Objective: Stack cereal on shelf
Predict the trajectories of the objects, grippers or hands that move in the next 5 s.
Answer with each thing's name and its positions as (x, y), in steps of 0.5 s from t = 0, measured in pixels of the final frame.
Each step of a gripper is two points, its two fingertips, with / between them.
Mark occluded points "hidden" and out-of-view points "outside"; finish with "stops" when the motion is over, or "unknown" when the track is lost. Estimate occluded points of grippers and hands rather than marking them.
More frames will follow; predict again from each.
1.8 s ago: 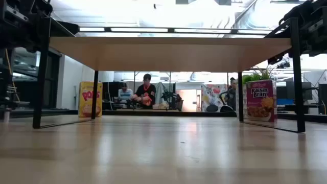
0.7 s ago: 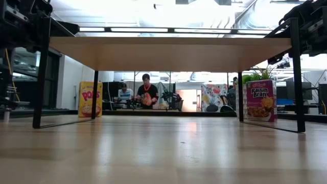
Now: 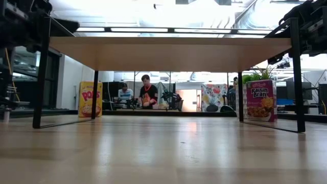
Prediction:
robot's left gripper: (82, 14)/(82, 14) (98, 2)/(98, 0) (95, 40)/(103, 39) (90, 64)/(97, 64) (89, 73)/(94, 74) (94, 68)/(99, 68) (92, 68)/(96, 67) (91, 75)/(95, 74) (92, 76)/(95, 75) (93, 68)/(98, 67) (93, 67)/(98, 66)

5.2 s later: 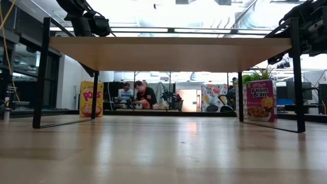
yellow Pops cereal box: (91, 99) (91, 99) (91, 99) (91, 99) (91, 99) (93, 94) (108, 74) (124, 25) (115, 6) (114, 18) (111, 19)
robot's left gripper: (93, 68)/(98, 66) (91, 68)/(98, 67) (89, 72)/(95, 70) (89, 79)/(94, 78) (89, 80)/(92, 81) (91, 78)/(94, 78) (106, 60)/(108, 60) (125, 10)/(126, 8) outside (117, 5)/(116, 2) (117, 5)/(116, 2)

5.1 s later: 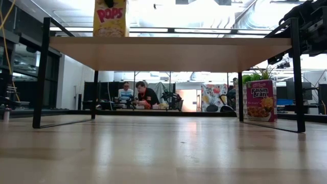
yellow Pops cereal box: (111, 18) (108, 26) (110, 32) (111, 33) (112, 33) (112, 34) stops
robot's left gripper: (116, 4)/outside (114, 12)/(111, 9) (114, 18)/(112, 16) (117, 19)/(112, 15) (119, 16)/(114, 13) (122, 13)/(118, 9) (122, 13)/(118, 8) (120, 9)/(116, 4) outside outside outside

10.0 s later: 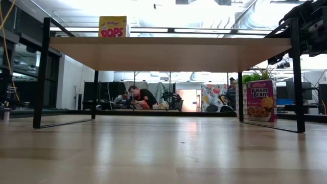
yellow Pops cereal box: hidden hidden hidden (115, 6) (113, 12) (110, 6) (104, 7) (97, 13) (97, 20) (103, 24) (105, 25)
robot's left gripper: outside outside outside outside outside outside outside outside outside (117, 0)/outside outside

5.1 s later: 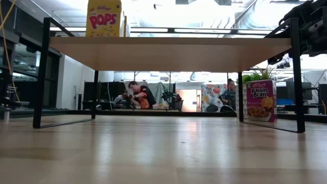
robot's right gripper: (253, 45)/(253, 45) (253, 45)/(253, 45) (253, 45)/(253, 45) (253, 45)/(253, 45) outside outside (265, 46)/(275, 52) (262, 69)/(274, 72) (257, 81)/(268, 80) (258, 90)/(268, 88) (256, 89)/(261, 88)

